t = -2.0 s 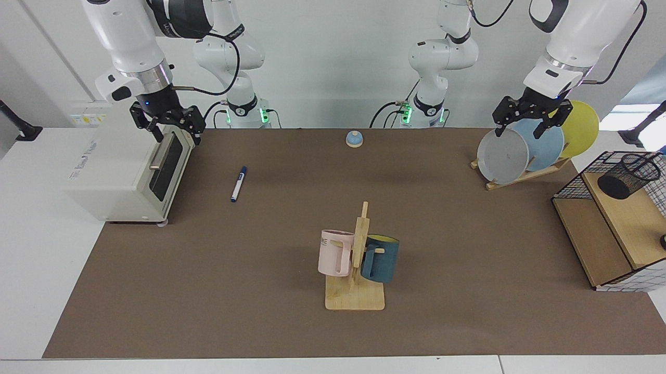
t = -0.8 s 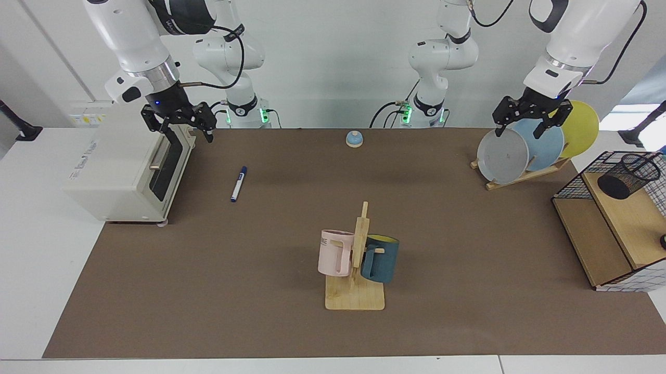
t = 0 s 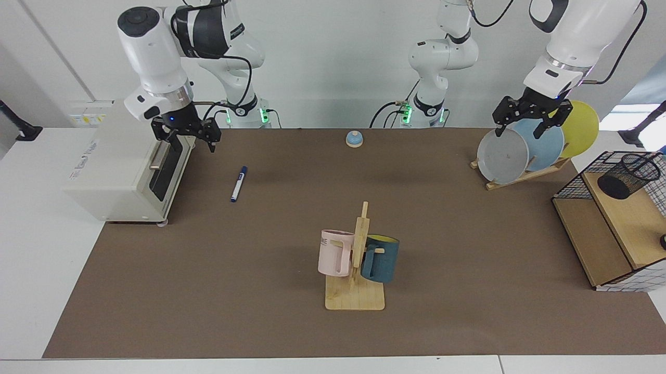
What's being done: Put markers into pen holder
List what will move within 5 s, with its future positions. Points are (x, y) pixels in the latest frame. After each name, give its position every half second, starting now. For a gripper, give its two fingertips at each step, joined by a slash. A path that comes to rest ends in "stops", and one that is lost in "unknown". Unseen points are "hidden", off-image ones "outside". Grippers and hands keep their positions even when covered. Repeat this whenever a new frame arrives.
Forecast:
white marker with blue cap: (238, 184) (238, 184) (238, 184) (238, 184) (238, 184) (238, 184) (236, 183) (241, 180) (244, 158) (281, 126) (307, 116)
robot's left gripper: (497, 134)/(531, 136) (497, 134)/(531, 136) (493, 135)/(529, 137) (477, 133)/(513, 141) (458, 130)/(493, 143) (451, 132)/(481, 150) (445, 129)/(469, 151) (439, 127)/(456, 152) (412, 122)/(427, 148) (372, 117)/(386, 141) (355, 114)/(369, 138)
robot's right gripper: (177, 150)/(211, 151) (205, 172)/(233, 174) (216, 182)/(242, 186) (219, 184)/(244, 190) (218, 187)/(240, 192) (223, 189)/(236, 192) (229, 191)/(233, 192) (231, 186)/(234, 188) (231, 162)/(233, 165) (266, 128)/(268, 132) (296, 115)/(297, 119)

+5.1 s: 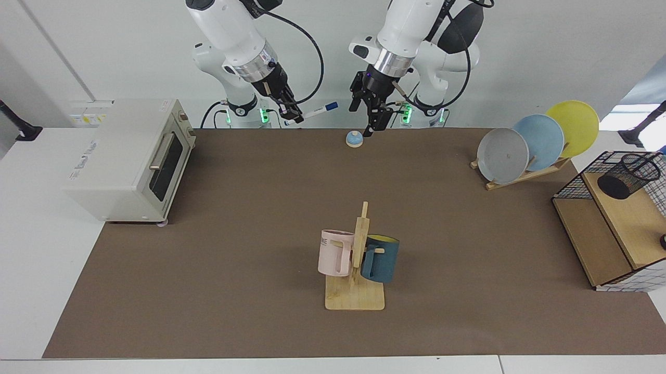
white marker with blue cap: (311, 114) (324, 111) (325, 110) (325, 108) (331, 110) (366, 123) (440, 150) (508, 160) (573, 152) (630, 130) (652, 125)
robot's left gripper: (352, 113)/(366, 136) (341, 103)/(356, 126) (331, 92)/(342, 113) (337, 107)/(340, 111) (337, 106)/(339, 110) (373, 118)/(377, 122) (450, 145)/(454, 149) (519, 155)/(524, 159) (589, 144)/(593, 149) (654, 116)/(658, 122) outside
robot's right gripper: (297, 114)/(298, 118) (311, 111)/(311, 115) (311, 111)/(312, 115) (310, 108)/(311, 112) (308, 105)/(312, 116) (256, 113)/(279, 126) (197, 132)/(230, 134) (187, 143)/(222, 144) (181, 143)/(217, 144) stops

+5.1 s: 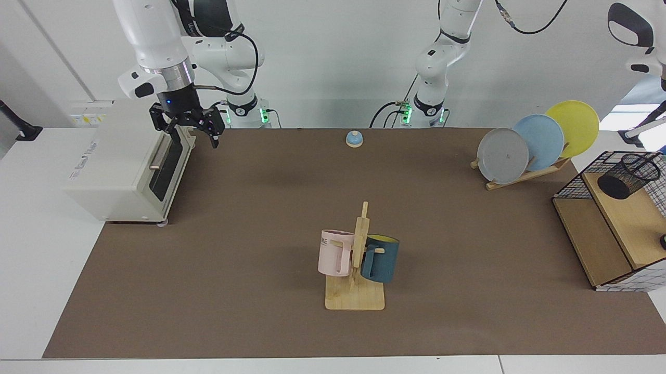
white marker with blue cap: (653, 125) (655, 143) (651, 153) (650, 159) (644, 166) (634, 170) (629, 170) stops
robot's left gripper: outside outside outside outside (662, 149)/outside (656, 138)/outside (608, 155)/(635, 177) (539, 164)/(571, 183) (493, 159)/(529, 170) (476, 151)/(510, 157) (469, 140)/(504, 145)

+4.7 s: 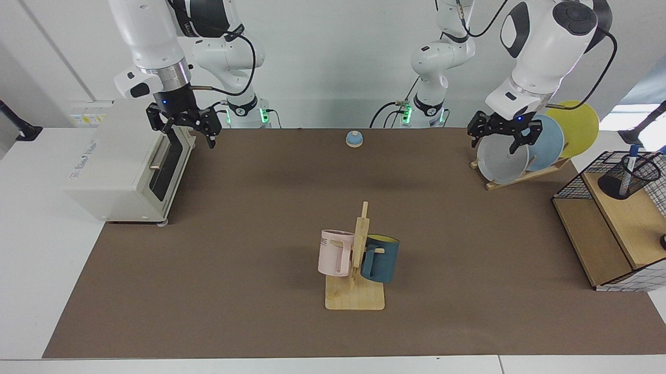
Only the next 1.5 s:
robot's left gripper: (473, 145)/(508, 150) (481, 141)/(515, 145) (497, 138)/(533, 142) (496, 140)/(531, 146)

